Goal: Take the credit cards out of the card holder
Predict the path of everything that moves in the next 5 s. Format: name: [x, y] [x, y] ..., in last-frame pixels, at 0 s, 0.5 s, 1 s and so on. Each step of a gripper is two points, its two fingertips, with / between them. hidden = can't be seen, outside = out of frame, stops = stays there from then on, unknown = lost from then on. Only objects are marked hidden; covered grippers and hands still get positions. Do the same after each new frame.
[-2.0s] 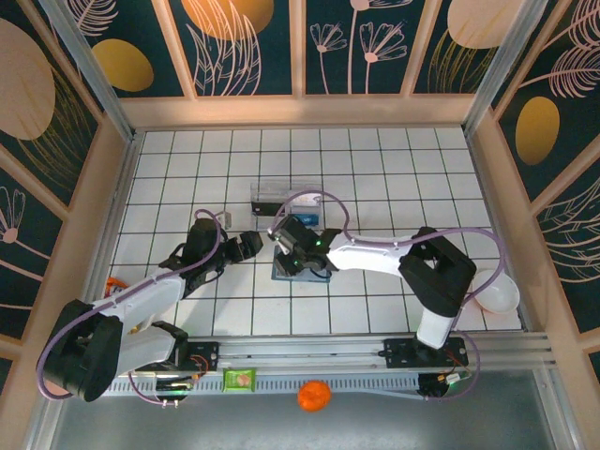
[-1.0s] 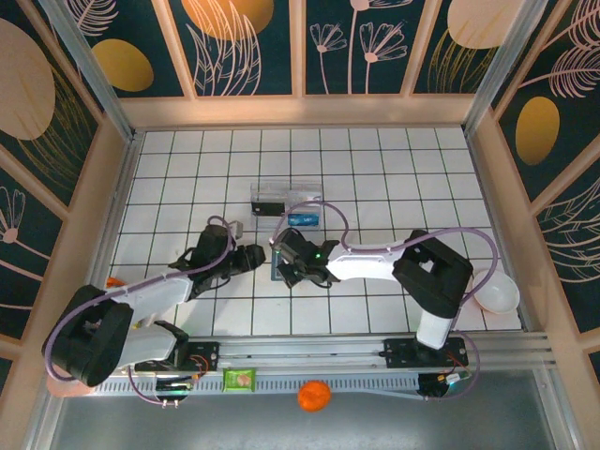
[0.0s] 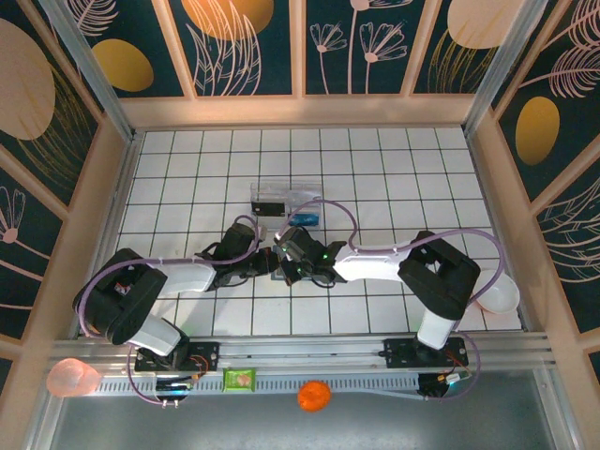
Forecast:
robot's left gripper: [278, 262]/[278, 262] [278, 261]/[278, 261] [278, 261]/[278, 261] [276, 263]/[276, 263] [271, 259]/[274, 258] [270, 260]/[273, 260] [270, 259]/[274, 258] [287, 257]/[289, 257] [281, 258]/[281, 258] stops
robot's right gripper: [286, 266]/[286, 266] [307, 263]/[316, 260] [295, 252]/[303, 250] [289, 261]/[296, 261] [290, 264]/[297, 264] [291, 265]/[299, 265] [297, 261]/[305, 261] [298, 253]/[305, 253] [297, 258]/[303, 258] [301, 261]/[306, 262] [297, 261]/[301, 262]

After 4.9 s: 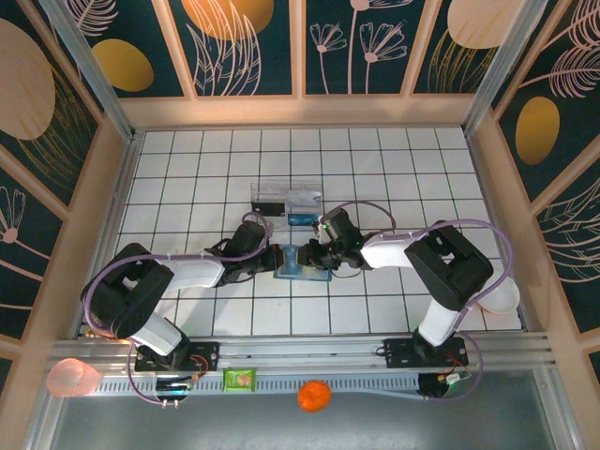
blue credit card: [292, 261] [292, 260] [307, 260] [301, 234] [296, 209] [298, 210] [302, 218] stops
robot's left gripper: [281, 257]/[281, 257] [280, 257]/[280, 257] [280, 256]/[280, 256] [279, 251]/[288, 251] [265, 247]/[289, 244] [252, 254]/[277, 248] [246, 254]/[272, 247] [245, 256]/[271, 249] stops
robot's right gripper: [298, 261]/[302, 262] [300, 261]/[300, 261] [315, 260]/[315, 260] [315, 217]/[315, 217] [301, 204]/[301, 204] [300, 206]/[300, 206] [297, 212]/[297, 212] [303, 214]/[303, 214] [305, 218]/[305, 218] stops

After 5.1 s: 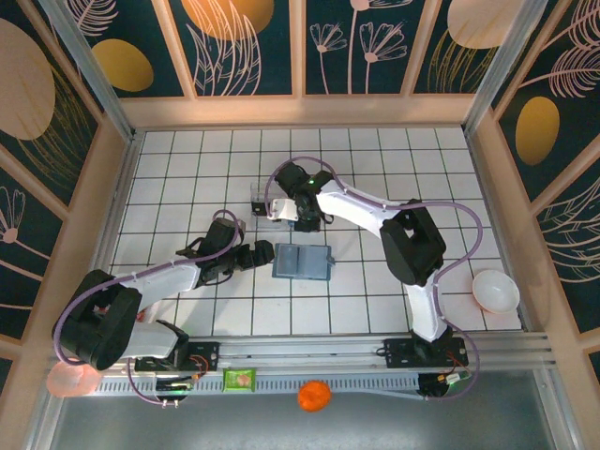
robot's left gripper: [243, 260]/[270, 253] [244, 260]/[270, 252] [244, 255]/[269, 247] [233, 255]/[260, 247] [230, 259]/[257, 251] [230, 259]/[257, 251] [242, 261]/[261, 255] [270, 263]/[275, 262] [278, 263]/[278, 263] [281, 266]/[281, 266] [286, 267]/[286, 267]
robot's right gripper: [306, 223]/[306, 220] [300, 211]/[301, 203] [288, 180]/[296, 173] [286, 252]/[293, 247] [282, 267]/[289, 261] [282, 269]/[288, 263] [284, 267]/[284, 267] [287, 266]/[287, 266] [286, 265]/[286, 265] [292, 267]/[292, 267] [299, 263]/[308, 258]

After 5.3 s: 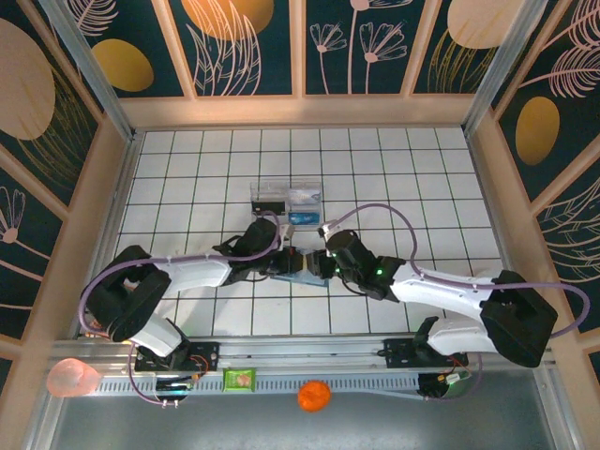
robot's left gripper: [303, 264]/[303, 264] [315, 278]/[315, 278] [290, 252]/[297, 252] [273, 253]/[281, 252] [266, 253]/[275, 252] [265, 255]/[274, 253] [268, 256]/[275, 255] [285, 249]/[288, 249] [286, 251]/[287, 251] [283, 257]/[283, 257] [283, 258]/[283, 258]
robot's right gripper: [309, 257]/[318, 254] [321, 245]/[331, 243] [318, 250]/[328, 249] [293, 262]/[301, 261] [290, 260]/[297, 261] [293, 260]/[300, 261] [296, 256]/[304, 256] [301, 256]/[307, 256] stops

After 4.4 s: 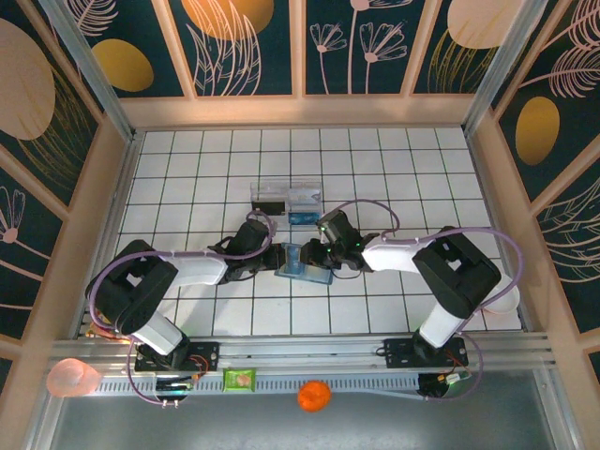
blue credit card: [294, 260] [296, 260] [298, 259] [304, 249] [307, 238] [302, 226] [300, 211] [301, 209] [303, 216] stops
robot's left gripper: [283, 256]/[283, 256] [283, 258]/[283, 258] [283, 258]/[283, 258] [283, 258]/[283, 258] [283, 259]/[283, 258] [276, 252]/[286, 252] [265, 256]/[277, 254] [259, 256]/[272, 254] stops
robot's right gripper: [302, 258]/[308, 259] [301, 259]/[305, 260] [307, 258]/[307, 258] [319, 255]/[319, 255] [307, 238]/[307, 238] [307, 226]/[307, 225] [292, 201]/[292, 201] [298, 201]/[298, 200] [302, 212]/[302, 211] [302, 211]/[302, 211] [300, 218]/[300, 217]

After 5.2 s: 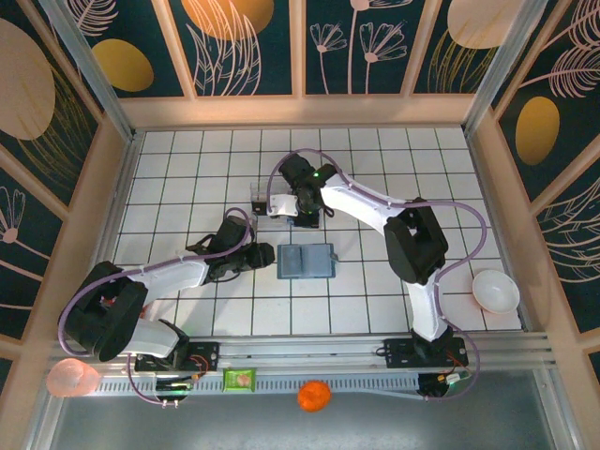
robot's left gripper: [259, 257]/[271, 255] [259, 257]/[271, 254] [255, 246]/[272, 243] [246, 248]/[265, 244] [244, 249]/[264, 245] [243, 249]/[264, 245] [242, 250]/[265, 246] [239, 252]/[263, 248] [236, 253]/[260, 249] [260, 256]/[268, 255] [274, 264]/[274, 264]
robot's right gripper: [300, 219]/[300, 219] [294, 221]/[294, 214] [285, 196]/[290, 188] [298, 235]/[298, 235] [298, 231]/[299, 231] [302, 218]/[302, 218] [297, 224]/[304, 221] [281, 265]/[289, 259] [288, 266]/[289, 265] [286, 266]/[287, 266] [282, 264]/[282, 264]

